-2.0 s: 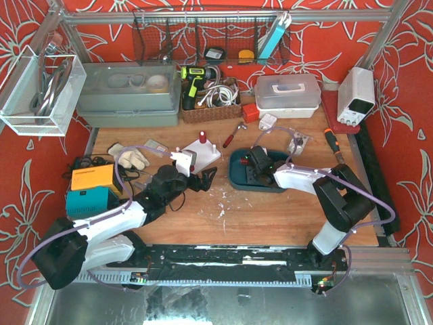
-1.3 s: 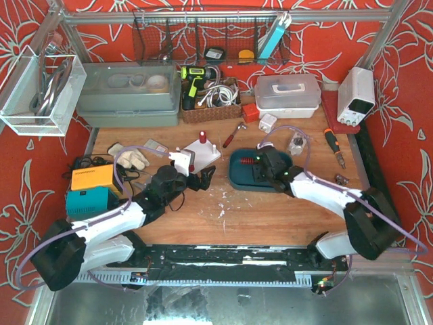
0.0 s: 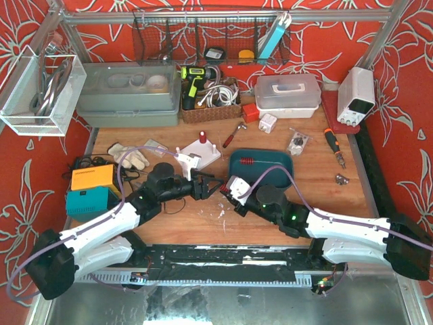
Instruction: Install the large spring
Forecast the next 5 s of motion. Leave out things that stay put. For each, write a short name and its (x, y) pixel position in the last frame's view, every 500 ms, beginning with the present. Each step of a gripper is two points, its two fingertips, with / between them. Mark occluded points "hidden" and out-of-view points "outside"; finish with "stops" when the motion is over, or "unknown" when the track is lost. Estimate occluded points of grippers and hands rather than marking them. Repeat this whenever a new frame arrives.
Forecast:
large red spring: (225, 188) (224, 187) (221, 184) (218, 180) (211, 152) hidden hidden hidden hidden hidden (214, 149)
robot's left gripper: (214, 177)/(223, 182) (219, 181)/(225, 184) (224, 184)/(227, 185) (219, 177)/(223, 179) (207, 150)/(214, 151) (203, 141)/(210, 142) (210, 136)/(216, 137) (210, 140)/(216, 141) (210, 144)/(217, 145) (207, 139)/(222, 142) (190, 152)/(212, 157)
robot's right gripper: (221, 191)/(226, 183) (222, 189)/(227, 181) (222, 189)/(227, 181) (219, 189)/(229, 175) (230, 180)/(252, 163) (247, 169)/(273, 159) (248, 171)/(273, 161) (248, 170)/(273, 160) (248, 170)/(272, 161) (249, 171)/(274, 161) (246, 162)/(266, 152)

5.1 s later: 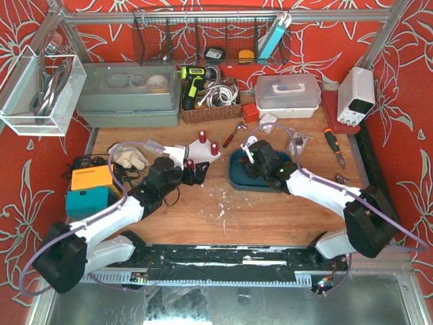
large red spring: (247, 161) hidden hidden hidden hidden (246, 161) (246, 160) hidden (228, 173) (226, 176) (222, 181)
robot's left gripper: (187, 158)/(209, 163) (184, 161)/(206, 169) (181, 160)/(203, 167) (180, 159)/(202, 166) (179, 159)/(201, 165) (179, 159)/(201, 165) (179, 159)/(201, 165) (179, 159)/(201, 165) (179, 160)/(201, 164) (201, 169)/(213, 172) (212, 173)/(221, 176)
robot's right gripper: (245, 163)/(261, 151) (254, 165)/(258, 155) (248, 170)/(250, 160) (249, 168)/(250, 158) (250, 171)/(251, 161) (248, 169)/(250, 159) (249, 167)/(251, 160) (250, 159)/(254, 152) (233, 171)/(238, 164) (224, 185)/(229, 177) (220, 185)/(224, 177)

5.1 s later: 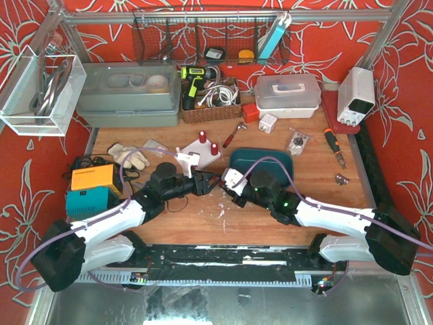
large red spring: (221, 182) (219, 182) (217, 180) (204, 162) hidden hidden hidden hidden hidden (179, 152) (179, 152)
robot's left gripper: (214, 175)/(222, 178) (217, 177)/(221, 178) (215, 176)/(220, 177) (200, 157)/(206, 158) (171, 143)/(179, 142) (171, 143)/(178, 143) (172, 143)/(179, 143) (173, 145)/(182, 144) (170, 141)/(186, 140) (153, 144)/(177, 143) (152, 155)/(177, 159)
robot's right gripper: (220, 185)/(224, 178) (220, 187)/(223, 179) (219, 188)/(228, 172) (228, 178)/(248, 159) (234, 175)/(257, 159) (234, 174)/(257, 159) (234, 174)/(257, 159) (234, 175)/(256, 159) (235, 174)/(258, 158) (261, 151)/(289, 142) (300, 147)/(328, 147)

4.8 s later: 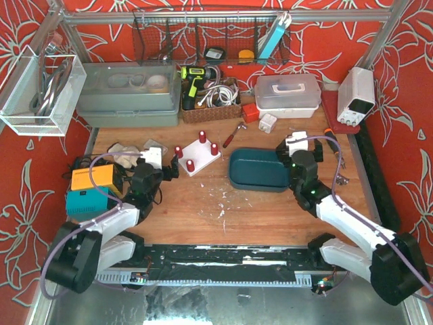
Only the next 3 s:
robot's right gripper: (286, 140)/(314, 137) (300, 147)/(326, 147) (294, 146)/(320, 143) (294, 154)/(319, 153) stops

